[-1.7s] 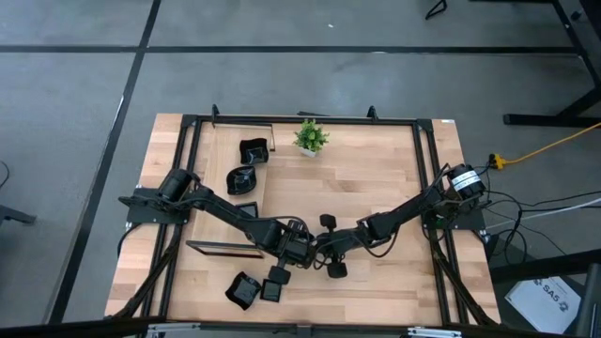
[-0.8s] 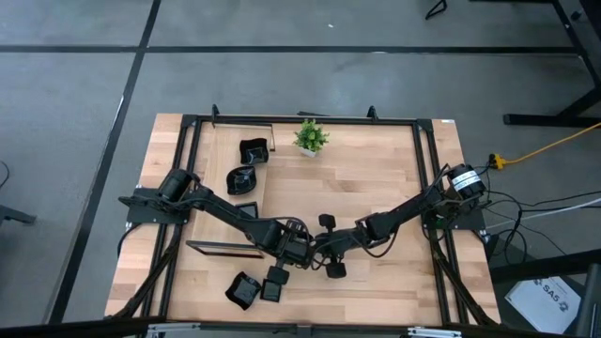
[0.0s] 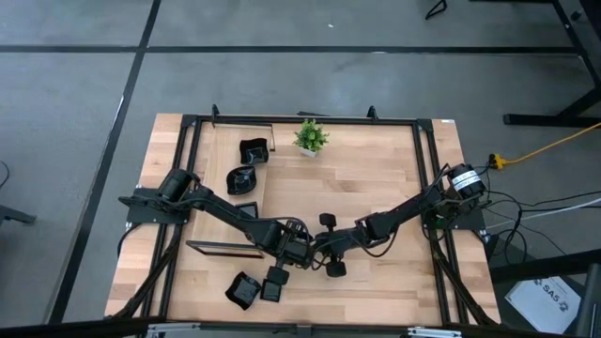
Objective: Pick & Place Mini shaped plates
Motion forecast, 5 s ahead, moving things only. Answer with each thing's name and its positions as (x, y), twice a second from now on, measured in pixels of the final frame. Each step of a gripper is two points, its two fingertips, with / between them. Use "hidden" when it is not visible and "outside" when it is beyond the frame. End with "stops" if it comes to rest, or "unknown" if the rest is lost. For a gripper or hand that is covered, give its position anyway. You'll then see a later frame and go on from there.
robot's right gripper: (311, 249)/(311, 248) (310, 247)/(310, 246) (309, 246)/(309, 245) (309, 246)/(309, 245) (308, 248)/(308, 248) (313, 235)/(313, 234) (312, 245)/(311, 241) stops

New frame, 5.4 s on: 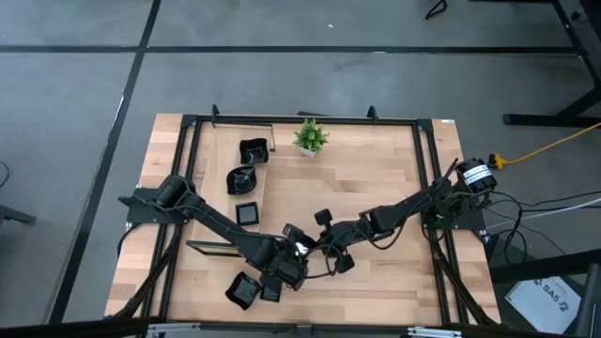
black wavy mini plate: (300, 247) (300, 245) (299, 242) (299, 241) (299, 241) (299, 241) (297, 240) (296, 240) (286, 214) (274, 183) (262, 152)
robot's left gripper: (293, 253)/(292, 256) (291, 250)/(287, 258) (290, 249)/(285, 258) (291, 243)/(287, 252) (288, 252)/(284, 259) (291, 245)/(287, 252) (292, 245)/(289, 250) (289, 252)/(289, 252) (283, 249)/(283, 249) (281, 221)/(281, 221) (267, 163)/(267, 163)
robot's right gripper: (312, 247)/(311, 247) (311, 247)/(311, 247) (311, 245)/(311, 245) (311, 246)/(311, 246) (311, 246)/(311, 246) (311, 246)/(311, 246) (310, 246)/(310, 246) (308, 246)/(308, 246) (314, 247)/(313, 241) (323, 243)/(321, 235) (322, 240)/(320, 234)

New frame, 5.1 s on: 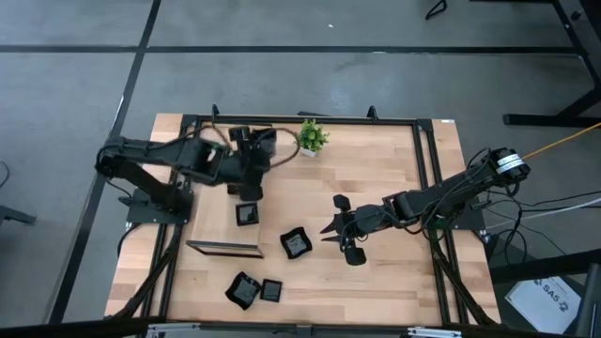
robot's left gripper: (264, 158)/(264, 158) (256, 153)/(256, 153) (255, 156)/(255, 156) (256, 156)/(256, 156) (253, 156)/(254, 160) (252, 163)/(252, 169) (248, 196)/(248, 203) (244, 266)/(241, 273) (234, 297)/(231, 304) stops

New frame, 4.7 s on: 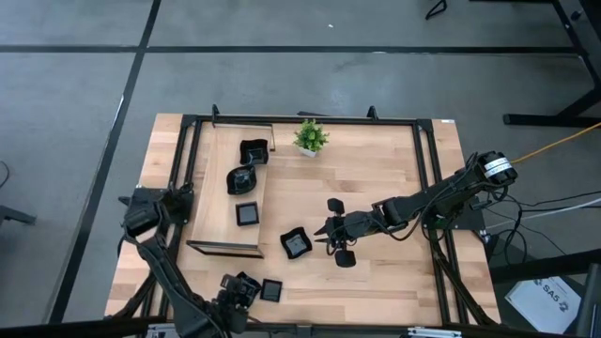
black wavy mini plate: (243, 290) (243, 290) (243, 290) (243, 290) (240, 293) (239, 292) (241, 276) (251, 230) (257, 178) hidden hidden
robot's left gripper: (236, 301)/(233, 308) (238, 299)/(236, 305) (238, 298)/(236, 303) (236, 301)/(236, 301) (233, 306)/(233, 306) (231, 305)/(231, 305) (232, 290)/(232, 290) (241, 246)/(241, 246) (257, 191)/(257, 191) (248, 159)/(248, 159) (252, 159)/(252, 159)

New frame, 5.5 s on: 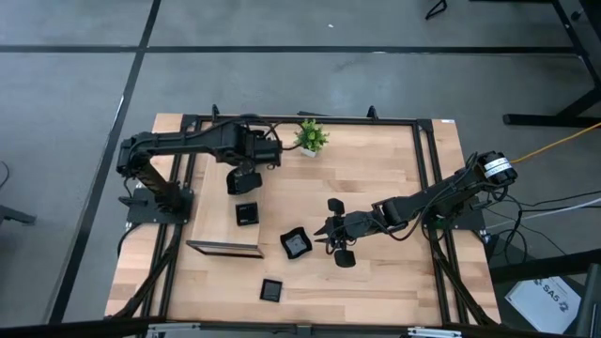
black wavy mini plate: (296, 242) (296, 242) (296, 242) (296, 242) (296, 242) (296, 242) (296, 243) (296, 243) (295, 246) (291, 255) (286, 269)
robot's left gripper: (249, 156)/(249, 156) (255, 156)/(255, 156) (251, 157)/(252, 159) (249, 156)/(250, 162) (247, 169)/(248, 175) (236, 216)/(235, 223) (224, 249)/(224, 256) (226, 251)/(226, 258) (232, 254)/(232, 261) (238, 258)/(237, 265) (258, 274)/(255, 284)
robot's right gripper: (315, 241)/(315, 236) (315, 241)/(315, 236) (315, 241)/(315, 236) (315, 241)/(315, 236) (315, 241)/(315, 236) (318, 249)/(316, 243) (310, 265)/(308, 259) (305, 258)/(304, 253) (305, 254)/(304, 251) (301, 263)/(301, 262) (298, 280)/(298, 280)

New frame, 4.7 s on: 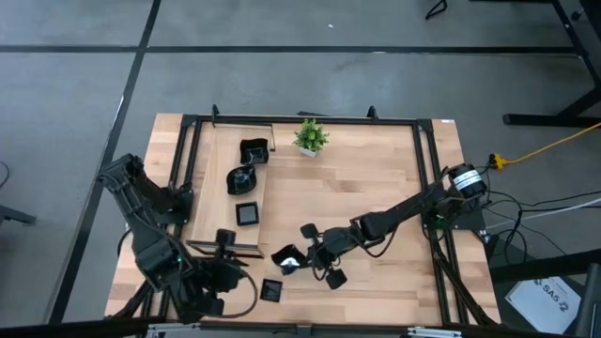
black wavy mini plate: (289, 259) (284, 276) (285, 278) (285, 278) (285, 277) (280, 264) (270, 235) (263, 199) (259, 151) (252, 137) hidden
robot's left gripper: (248, 265)/(247, 273) (262, 278)/(258, 289) (270, 274)/(266, 284) (274, 284)/(272, 288) (274, 288)/(274, 288) (265, 281)/(265, 281) (260, 259)/(260, 259) (257, 207)/(257, 207) (258, 164)/(258, 164) (252, 150)/(252, 150) (255, 155)/(255, 155)
robot's right gripper: (300, 268)/(300, 268) (298, 284)/(297, 284) (296, 287)/(296, 286) (295, 286)/(295, 286) (298, 290)/(295, 287) (310, 289)/(303, 278) (318, 287)/(313, 275) stops

